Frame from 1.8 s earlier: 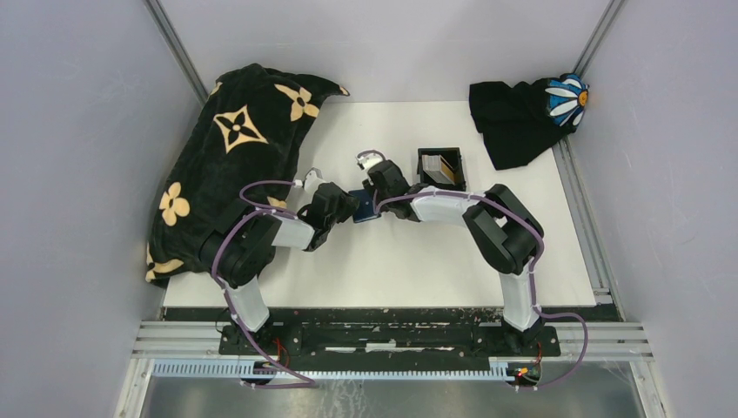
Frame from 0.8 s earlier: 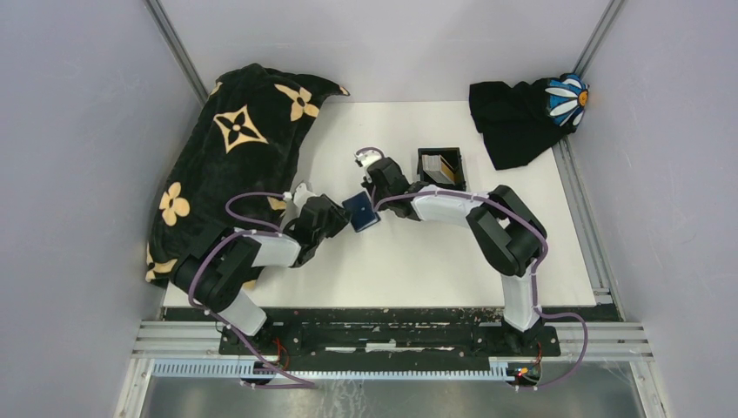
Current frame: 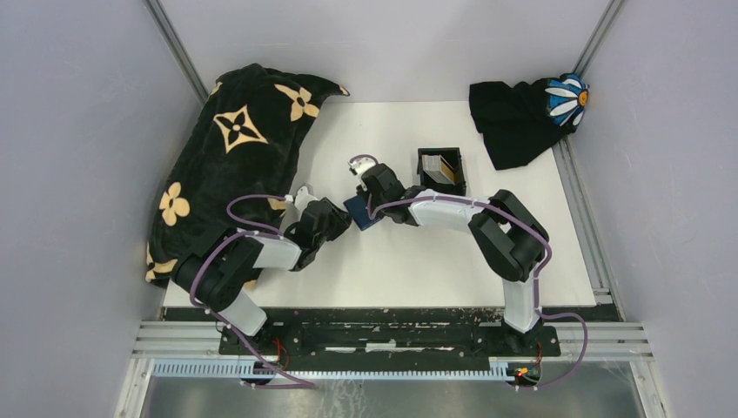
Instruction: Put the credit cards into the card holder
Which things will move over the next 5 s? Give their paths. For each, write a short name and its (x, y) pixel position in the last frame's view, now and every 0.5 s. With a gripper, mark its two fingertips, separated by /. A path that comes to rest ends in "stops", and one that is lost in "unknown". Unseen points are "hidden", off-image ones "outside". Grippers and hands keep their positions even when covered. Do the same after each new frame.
robot's right gripper: (372, 206)/(378, 202) (367, 173)/(387, 161) (361, 172)/(380, 160) (369, 198)/(385, 185) (367, 200)/(381, 188) (367, 199)/(377, 190) (371, 200)/(377, 196) (370, 200)/(376, 196) (368, 196)/(373, 192) (369, 195)/(371, 193) (368, 196)/(368, 196)

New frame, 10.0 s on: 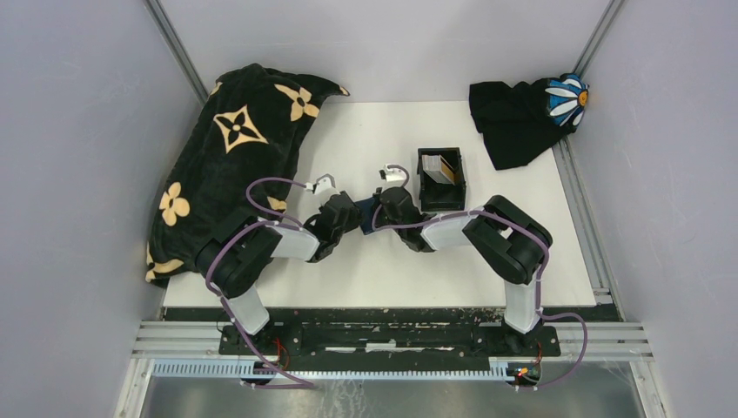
robot's left gripper: (355, 213)/(361, 210) (355, 214)/(362, 211) (357, 215)/(363, 212) (360, 216)/(365, 214) (364, 217)/(368, 216) (366, 215)/(369, 214) (366, 217)/(368, 215) (364, 220)/(366, 219) (351, 227)/(357, 225) (342, 223)/(348, 220) (345, 225)/(351, 222)
robot's right gripper: (372, 209)/(372, 209) (370, 210)/(370, 210) (374, 216)/(374, 216) (375, 220)/(375, 220) (376, 223)/(376, 223) (376, 224)/(376, 224) (373, 228)/(373, 228) (372, 232)/(372, 232) (366, 238)/(372, 237) (364, 242)/(371, 239) (361, 248)/(368, 244)

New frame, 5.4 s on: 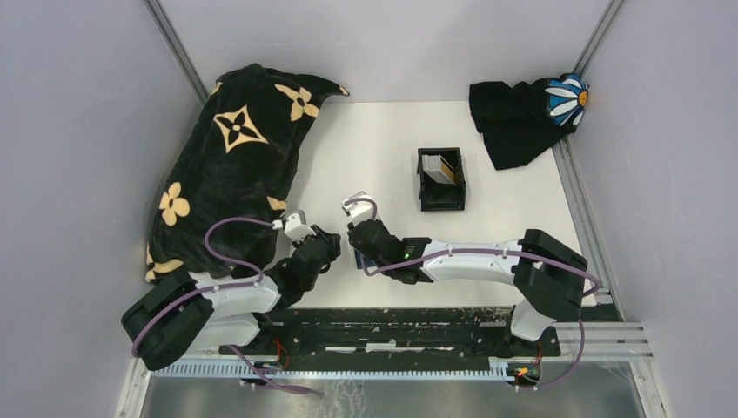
blue card holder: (367, 253) (367, 251) (367, 247) (369, 242) (372, 234) (375, 228) stops
robot's left gripper: (334, 236)/(338, 235) (336, 247)/(336, 247) (347, 248)/(347, 248) (356, 245)/(356, 245) (361, 239)/(361, 239) stops
robot's right gripper: (360, 236)/(366, 232) (378, 256)/(378, 256) (382, 270)/(382, 270) (380, 261)/(380, 261) (379, 247)/(379, 247) (393, 248)/(396, 246) (383, 229)/(390, 224) (380, 227)/(388, 221) stops

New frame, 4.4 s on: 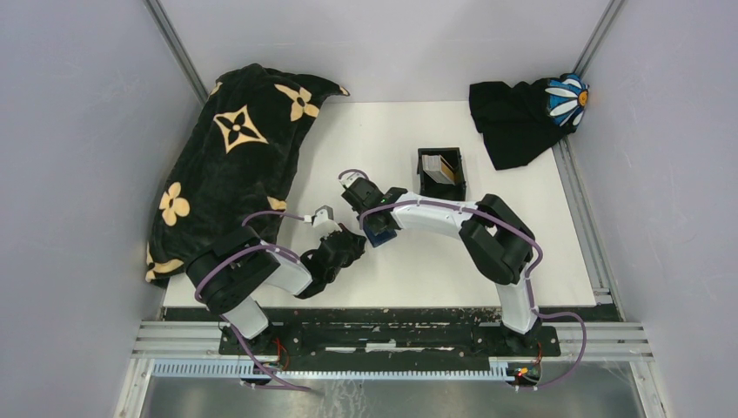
robot's right gripper: (380, 223)/(386, 219) (381, 222)/(385, 218) (381, 221)/(384, 218) (380, 221)/(385, 217) (375, 216)/(384, 209) (376, 219)/(385, 212) (378, 221)/(386, 214) (381, 218)/(385, 214) (384, 215)/(387, 213) (386, 212)/(389, 209) (389, 211)/(391, 209)

